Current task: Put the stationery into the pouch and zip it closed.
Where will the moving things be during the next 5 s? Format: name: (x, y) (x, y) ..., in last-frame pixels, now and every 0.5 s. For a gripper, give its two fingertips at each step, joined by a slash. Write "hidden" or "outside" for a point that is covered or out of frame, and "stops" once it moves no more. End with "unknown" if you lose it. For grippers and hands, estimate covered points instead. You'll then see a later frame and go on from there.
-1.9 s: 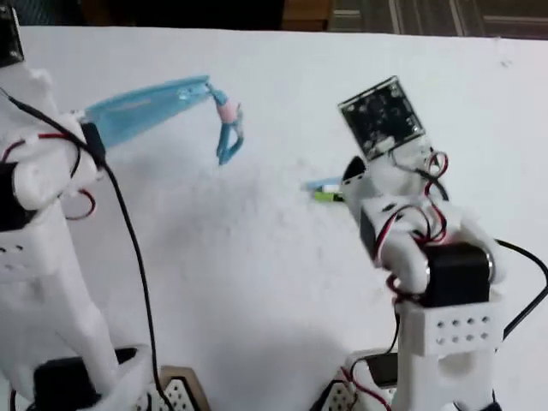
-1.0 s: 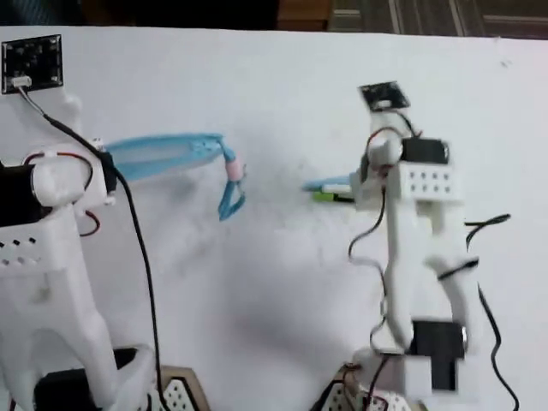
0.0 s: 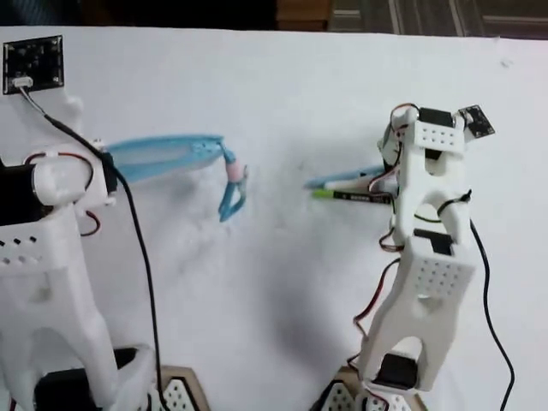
blue mesh zipper pouch: (163, 159) (163, 159) (163, 159) (163, 160) (163, 160) (163, 160) (163, 160) (163, 160) (161, 156) (159, 152) (157, 150)
green and white glue stick: (390, 186) (394, 183) (380, 160) (355, 123) (314, 103) (252, 108) (174, 112) (154, 119) (163, 118) (160, 113) hidden
green and black marker: (367, 198) (365, 211) hidden hidden hidden (365, 216) stops
right gripper: (391, 171)/(402, 199) (390, 174)/(398, 194) (367, 163)/(381, 177) (330, 144)/(356, 152) (287, 133)/(320, 133) (232, 133)/(264, 124) (161, 138)/(189, 124) (143, 146)/(169, 132) (151, 144)/(176, 130) (145, 141)/(176, 120) (138, 148)/(180, 110)

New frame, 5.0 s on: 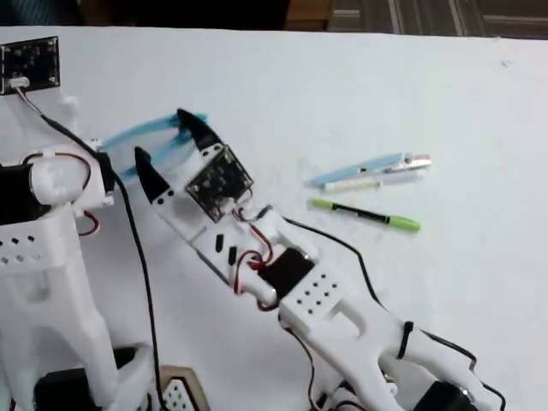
blue mesh zipper pouch: (157, 150) (158, 158) (159, 163) stops
green and black marker: (365, 216) (365, 216) (365, 216) hidden hidden hidden (365, 216) (366, 220) (369, 237) (315, 233) (245, 143)
right gripper: (138, 148)/(180, 110) (270, 167)/(308, 139) (356, 231)/(382, 199) (353, 240)/(364, 201) (354, 235)/(363, 199) (356, 227)/(365, 196) (357, 221)/(366, 197) (359, 222)/(364, 212) (356, 230)/(363, 223) (306, 215)/(316, 210) (241, 122)/(256, 118)

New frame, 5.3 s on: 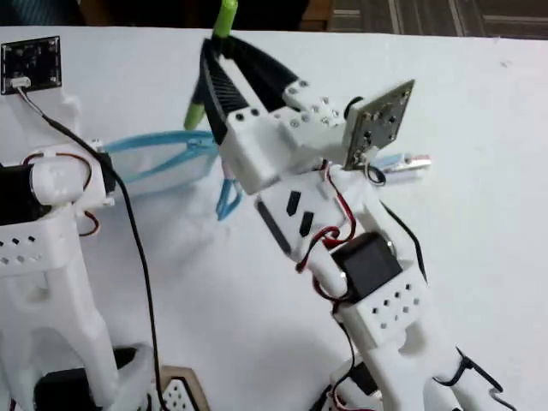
green and black marker: (211, 62) (189, 82) (171, 93) (166, 80) (155, 117) hidden hidden hidden hidden hidden hidden
right gripper: (208, 41)/(226, 39) (183, 58)/(197, 54) (162, 66)/(174, 61) (156, 53)/(168, 48) (144, 88)/(157, 84) (153, 119)/(190, 95) (282, 100)/(330, 90) (366, 114)/(402, 133) (367, 159)/(387, 191) (372, 168)/(383, 193) (383, 173)/(390, 188)

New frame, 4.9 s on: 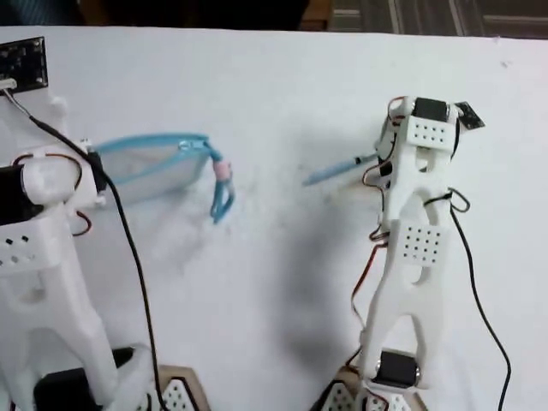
white pen: (378, 185) (376, 183) (359, 206) (320, 265) (254, 112) (187, 76) (152, 98) hidden hidden hidden hidden
right gripper: (383, 174)/(390, 190) (385, 169)/(393, 182) (370, 186)/(380, 195) (322, 235)/(334, 239) (249, 98)/(268, 97) (178, 68)/(198, 63) (143, 103)/(168, 89) (196, 98)/(230, 80) (303, 62)/(339, 62) (337, 111)/(359, 120) (359, 146)/(369, 160)

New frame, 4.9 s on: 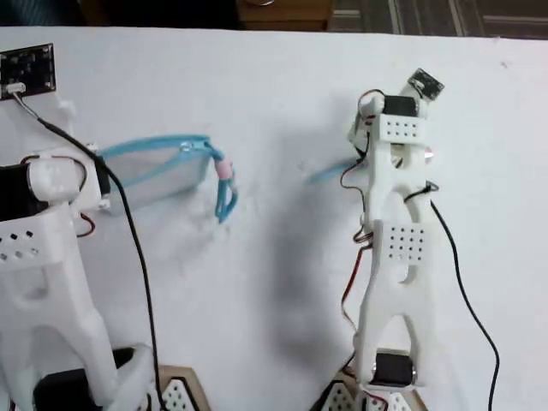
light blue mechanical pencil: (354, 163) (326, 149) (314, 167) (309, 198) (230, 94) (172, 97) (166, 138) hidden hidden hidden hidden
right gripper: (365, 151)/(375, 166) (335, 125)/(346, 134) (319, 137)/(330, 140) (307, 178)/(319, 179) (225, 78)/(245, 75) (160, 86)/(177, 78) (150, 129)/(175, 102) (188, 118)/(232, 84) (330, 93)/(375, 93) (401, 141)/(430, 163) (407, 144)/(426, 170)

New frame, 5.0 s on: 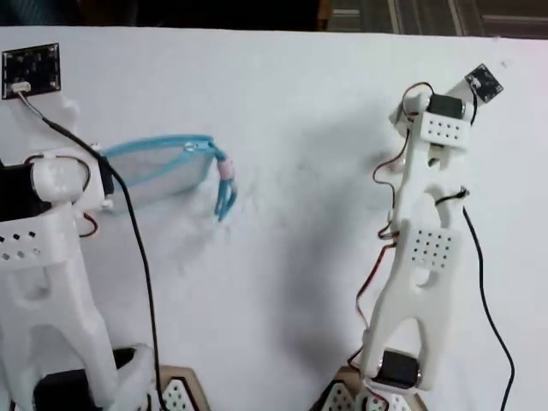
pink eraser: (410, 159) (423, 161) (415, 152) (391, 198) (325, 205) (259, 127) (169, 105) (153, 130) (157, 141) hidden hidden
right gripper: (407, 144)/(426, 170) (416, 154)/(429, 170) (408, 145)/(422, 160) (382, 188)/(400, 201) (315, 204)/(336, 207) (244, 133)/(271, 130) (157, 112)/(182, 107) (142, 137)/(166, 129) (147, 146)/(170, 134) (184, 127)/(218, 110) (230, 101)/(278, 80)

